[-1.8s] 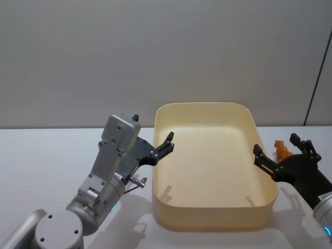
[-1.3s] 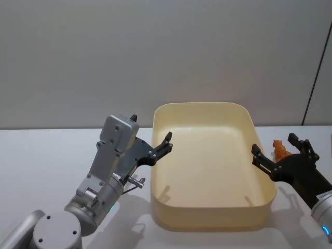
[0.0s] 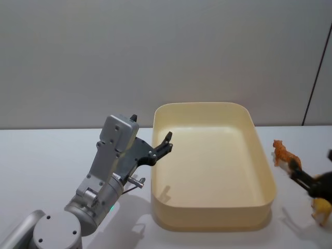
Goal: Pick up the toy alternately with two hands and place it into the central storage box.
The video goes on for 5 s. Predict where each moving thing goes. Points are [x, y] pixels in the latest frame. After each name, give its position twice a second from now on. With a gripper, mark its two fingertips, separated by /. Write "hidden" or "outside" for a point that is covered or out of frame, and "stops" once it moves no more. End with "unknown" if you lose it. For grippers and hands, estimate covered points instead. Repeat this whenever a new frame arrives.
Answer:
yellow toy lioness: [321, 200] [321, 200] [321, 200] [321, 200] [319, 198] [316, 191] [311, 165] [278, 151] [219, 175] [182, 189] [181, 188]
robot's right gripper: [288, 160]/[325, 151] [323, 178]/outside [323, 192]/outside [307, 199]/outside [304, 199]/[323, 194] [306, 194]/[318, 192] [307, 165]/[320, 162] [275, 139]/[287, 135] [230, 139]/[249, 132] [239, 138]/[269, 127] [296, 146]/[329, 138]

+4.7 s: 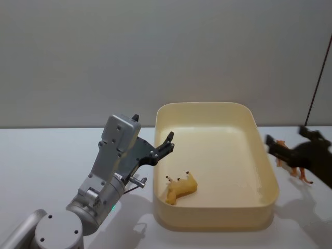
orange striped toy tiger: [288, 158] [288, 158] [288, 158] [288, 158] [288, 158] [288, 157] [288, 148] [286, 132] [274, 118] [222, 120] [187, 160]
robot's right gripper: [262, 138]/[294, 128] [306, 153]/outside [309, 163]/outside [294, 163]/[325, 156] [272, 161]/[298, 154] [271, 158]/[284, 154] [300, 166]/[309, 164] [300, 148]/[310, 144] [265, 122]/[273, 119] [214, 118]/[224, 114] [194, 122]/[214, 112]

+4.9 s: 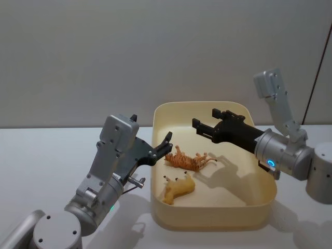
robot's left gripper: [134, 123]/[166, 139] [134, 123]/[166, 139] [126, 126]/[160, 141] [91, 140]/[127, 150] [80, 147]/[113, 159] [82, 147]/[109, 160] [79, 150]/[104, 163] [76, 152]/[99, 164] [74, 153]/[98, 164] [75, 153]/[98, 164] [86, 151]/[109, 165]
robot's right gripper: [194, 122]/[212, 113] [219, 115]/[245, 103] [253, 107]/[282, 97] [264, 105]/[293, 95] [267, 104]/[296, 94] stops

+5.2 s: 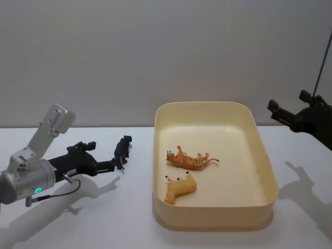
black toy panther: [121, 152] [121, 152] [121, 152] [122, 152] [123, 152] [124, 147] [114, 129] [124, 118] [148, 110] [160, 121] [165, 143]
robot's left gripper: [90, 151]/[113, 166] [94, 150]/[116, 163] [100, 148]/[122, 159] [108, 151]/[128, 162] [115, 155]/[126, 161] [116, 154]/[122, 158] [100, 137]/[108, 140] [107, 123]/[114, 127] [131, 113]/[137, 119] [163, 116]/[167, 124] [182, 122]/[188, 139]

